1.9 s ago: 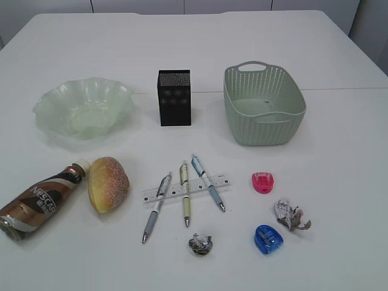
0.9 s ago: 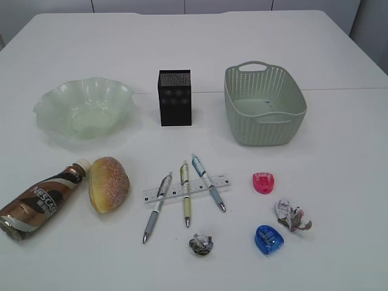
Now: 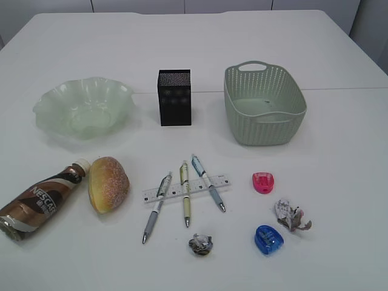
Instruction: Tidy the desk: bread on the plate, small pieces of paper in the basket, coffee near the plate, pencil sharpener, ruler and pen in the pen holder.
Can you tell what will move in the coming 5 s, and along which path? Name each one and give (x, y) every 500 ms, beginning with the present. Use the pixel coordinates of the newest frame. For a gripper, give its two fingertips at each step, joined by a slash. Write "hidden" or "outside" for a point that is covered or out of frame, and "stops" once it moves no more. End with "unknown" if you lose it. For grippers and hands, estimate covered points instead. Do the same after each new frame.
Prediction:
bread roll: (109, 184) (109, 184) (109, 184) (109, 184) (109, 184) (109, 184) (108, 184) (110, 185) (109, 181) (103, 173) (89, 131)
robot's left gripper: outside outside/(14, 126) (62, 129)/(101, 122) (83, 161)/(119, 155) (92, 159)/(127, 152) (89, 181)/(125, 174) (94, 189)/(129, 181) (100, 192)/(128, 186) (106, 189)/(118, 187) (100, 178)/(112, 177) (108, 141)/(120, 140)

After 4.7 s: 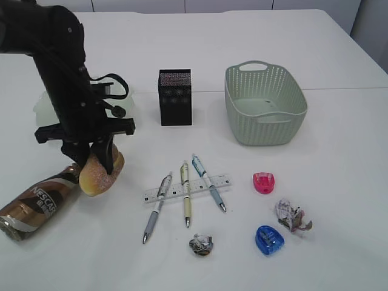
bread roll: (101, 170) (82, 109) (62, 47) (74, 72) (85, 96) (90, 102) (97, 105) stops
robot's left gripper: (98, 175)/(110, 173) (111, 106)/(122, 105) (59, 44)/(71, 46) (66, 58)/(76, 61) (84, 93)/(94, 93) (73, 94)/(103, 95) (62, 84)/(92, 86) (38, 67)/(71, 67) (19, 19)/(55, 16) (16, 14)/(52, 11) (17, 13)/(52, 11)
robot's right gripper: outside outside outside outside (387, 225)/outside (387, 225)/outside (374, 204)/outside (373, 217)/outside (328, 201)/(354, 204) (301, 208)/(325, 211) (281, 217)/(303, 219)

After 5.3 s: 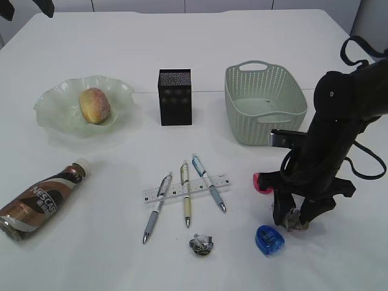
larger crumpled paper: (291, 217) (290, 215) (292, 175) (288, 115) (271, 84) (264, 110) (264, 119) (264, 119) hidden hidden hidden
robot's left gripper: (16, 12)/(51, 9) (16, 12)/(51, 9) (17, 12)/(50, 9) (17, 12)/(50, 9) (28, 14)/(60, 9) (27, 10)/(59, 4) (27, 10)/(59, 4) (28, 7)/(61, 1) (30, 7)/outside stops
robot's right gripper: (277, 223)/(299, 224) (281, 220)/(291, 221) (289, 213)/(289, 213) (290, 109)/(290, 109) (266, 75)/(267, 75) (267, 90)/(297, 88) (262, 65)/(287, 68) (236, 38)/(266, 43) (220, 164)/(251, 153) (207, 221)/(235, 208) (194, 244)/(221, 230)

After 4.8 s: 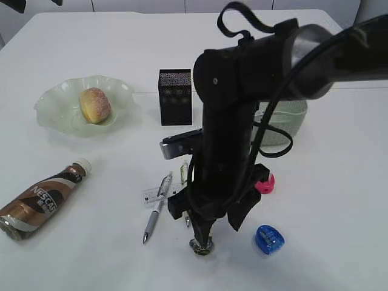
small crumpled paper ball: (201, 245) (202, 245) (202, 245) (204, 246) (204, 232) (200, 180) (221, 98) (252, 75) (267, 89) hidden hidden
robot's left gripper: (29, 4)/outside (29, 4)/outside (29, 4)/outside (29, 4)/outside (29, 4)/outside (29, 4)/outside (29, 4)/outside (33, 4)/outside (33, 4)/outside (33, 4)/outside (20, 54)/(53, 51)
robot's right gripper: (202, 243)/(229, 229) (190, 246)/(216, 232) (188, 249)/(214, 235) (193, 252)/(212, 241) (208, 252)/(208, 252) (204, 226)/(204, 225) (215, 94)/(216, 94) (267, 61)/(267, 61) (263, 88)/(278, 85) (258, 91)/(284, 89) (254, 57)/(278, 58)

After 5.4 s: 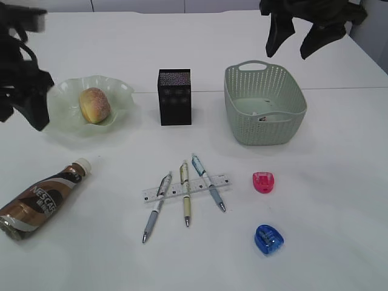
brown Nescafe coffee bottle: (42, 201) (42, 201) (42, 201) (34, 183) (26, 166) (20, 147) (26, 124) (46, 113) (53, 131) (55, 133) (57, 136)
robot's left gripper: (11, 117)/(43, 124) (38, 164)/(64, 175) (49, 179)/(74, 190) (51, 189)/(69, 199) (50, 187)/(62, 193) (23, 131)/(39, 134) (30, 105)/(46, 107) (45, 100)/(59, 101) (54, 121)/(68, 122) (54, 121)/(68, 121) (42, 114)/(73, 115)
robot's right gripper: (272, 52)/(300, 54) (278, 39)/(308, 41) (278, 39)/(308, 41) (278, 39)/(308, 41) (278, 39)/(308, 41) (285, 39)/(315, 40) (288, 39)/(318, 39) (292, 39)/(322, 38) stops

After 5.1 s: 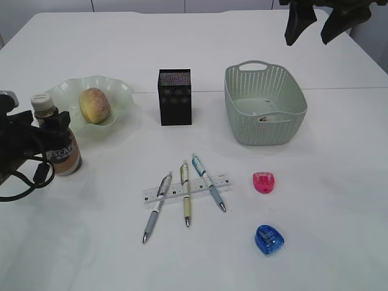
robot's left gripper: (41, 116)/(72, 117) (16, 86)/(51, 88) outside/(17, 118) outside outside outside stops
robot's right gripper: (291, 39)/(321, 38) (297, 39)/(327, 36) (289, 39)/(319, 40) (307, 95)/(341, 97) (268, 151)/(299, 152) (259, 160)/(287, 159) (249, 168)/(275, 168) (251, 168)/(277, 169) (253, 183)/(279, 183) stops

